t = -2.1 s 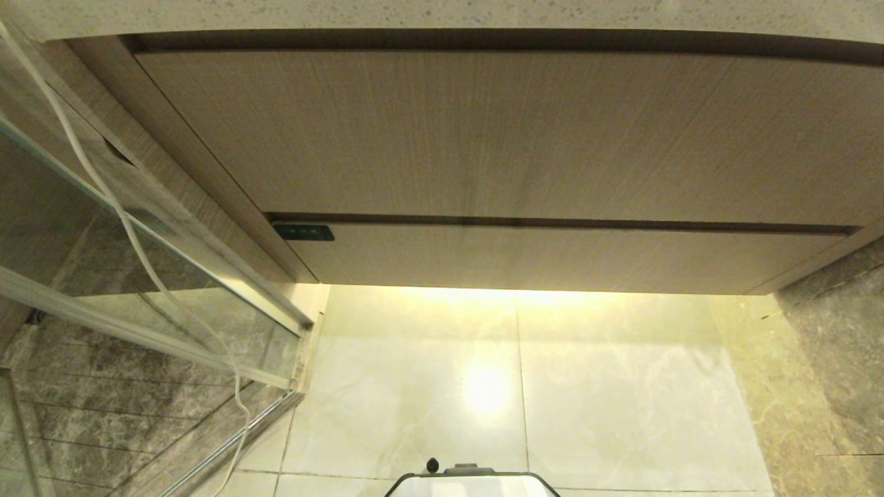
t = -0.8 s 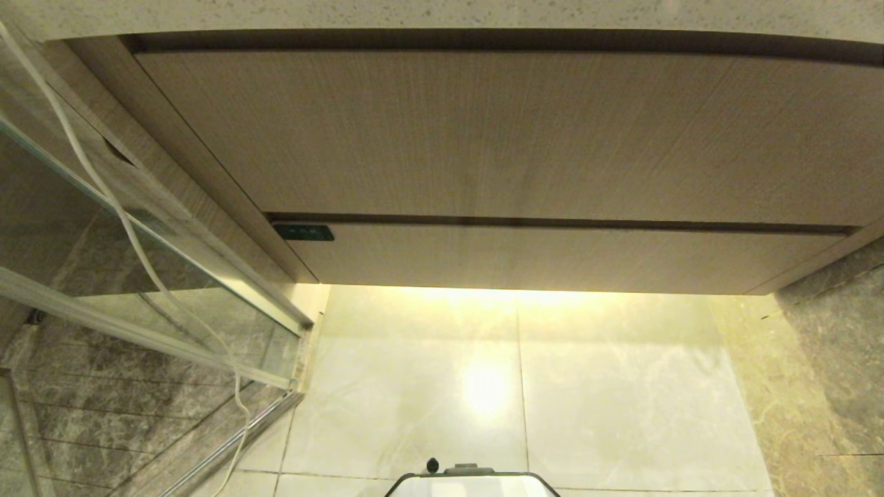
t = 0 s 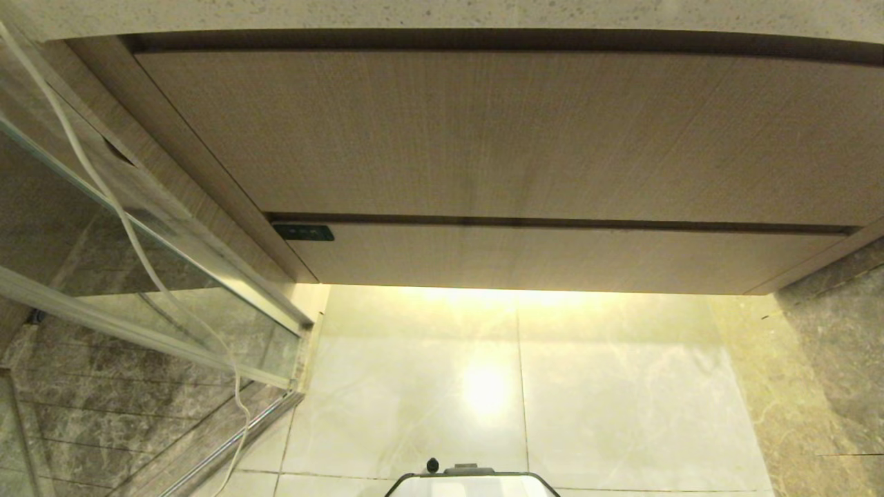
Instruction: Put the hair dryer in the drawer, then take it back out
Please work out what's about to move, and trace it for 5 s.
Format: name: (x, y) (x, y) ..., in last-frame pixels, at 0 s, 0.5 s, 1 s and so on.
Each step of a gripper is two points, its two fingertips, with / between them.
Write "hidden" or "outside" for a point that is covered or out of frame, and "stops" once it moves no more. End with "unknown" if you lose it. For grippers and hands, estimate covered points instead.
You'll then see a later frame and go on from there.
robot's right gripper: outside outside outside outside outside outside outside outside (882, 343)/outside (758, 421)/(764, 386) (734, 400)/(752, 329)

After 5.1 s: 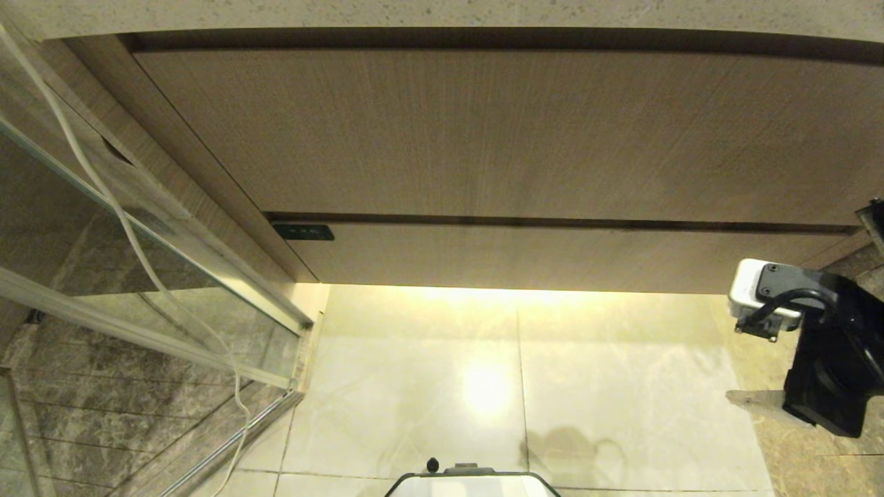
light wooden drawer: (551, 258) (551, 258) (551, 258) (551, 258) (551, 258) (551, 259) (551, 261) (551, 263) (551, 287) stops
robot's right gripper: (723, 395)/(742, 323) (632, 375)/(641, 296) (602, 307)/(618, 241) (587, 289)/(604, 229) (588, 285)/(605, 229) (586, 276)/(606, 221) (590, 286)/(608, 231) (609, 314)/(623, 259) (619, 324)/(632, 268) (634, 338)/(646, 280) (692, 383)/(711, 321)

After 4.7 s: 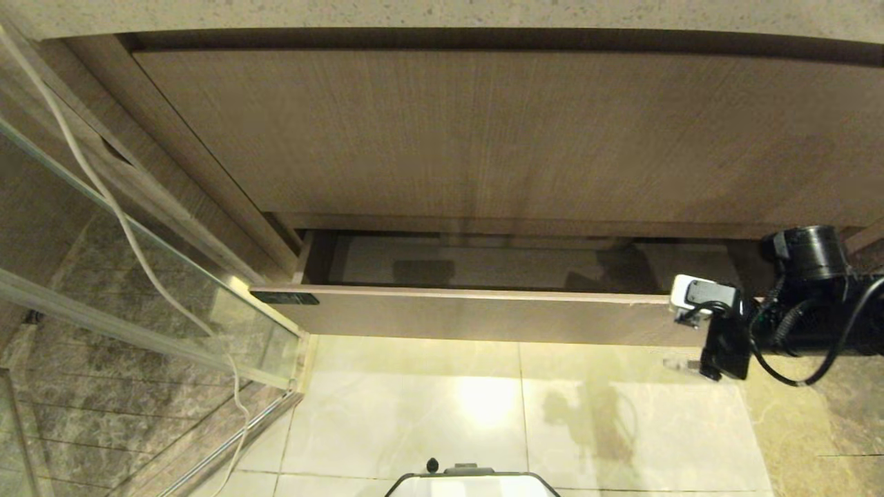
light wooden drawer: (551, 287) (551, 295) (551, 305) (551, 314) (551, 324) (551, 332) stops
robot's right gripper: (664, 374)/(675, 311) (693, 371)/(727, 318) (747, 363)/(785, 330) (880, 361)/(883, 360) outside outside outside stops

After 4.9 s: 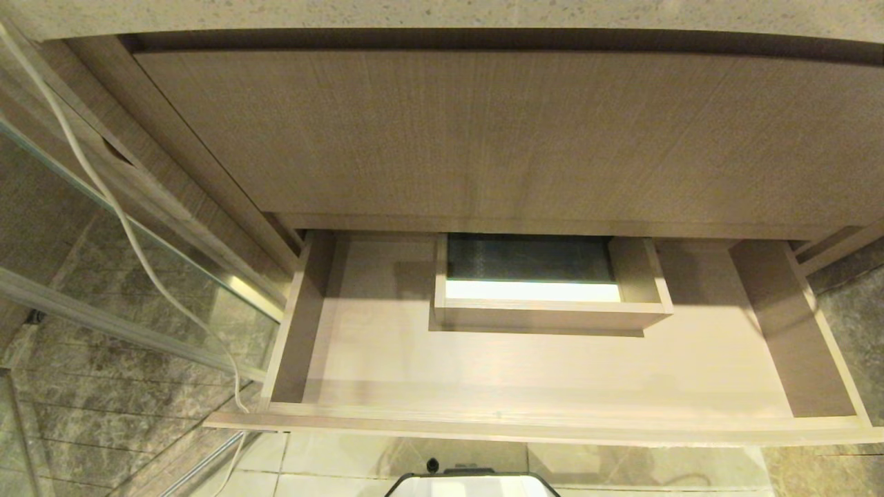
light wooden drawer: (551, 337) (551, 337) (551, 337) (551, 337) (551, 337) (551, 337) (551, 337) (551, 337) (551, 337) (552, 339) (567, 351)

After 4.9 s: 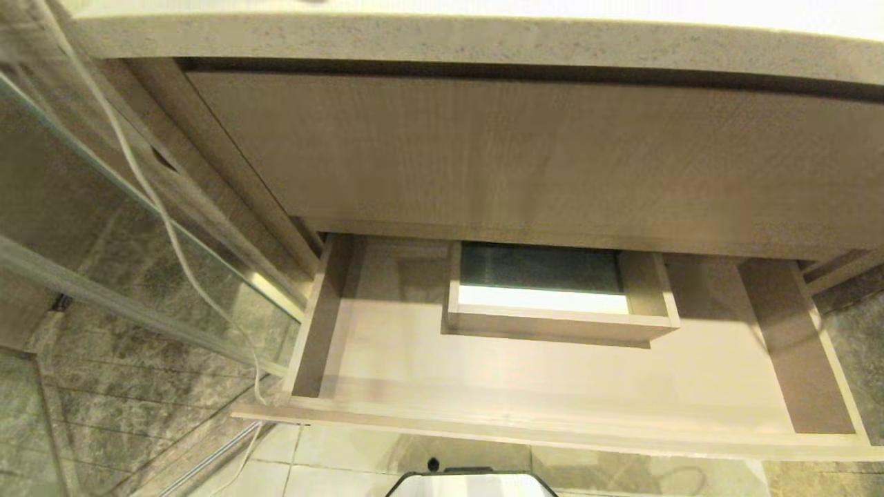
light wooden drawer: (561, 347) (583, 362) (588, 367) (566, 358) (544, 348) (544, 350) (544, 352) (587, 377) (601, 385) (589, 381) (533, 361)

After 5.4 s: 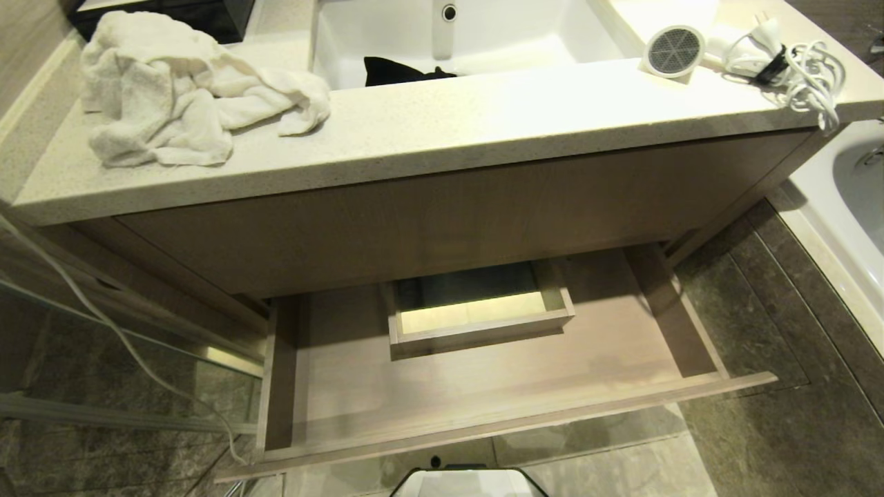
light wooden drawer: (482, 355) (479, 355) (504, 361) (557, 378) (584, 389) (574, 385) (549, 376) (525, 369) (527, 379) (531, 406) (536, 435)

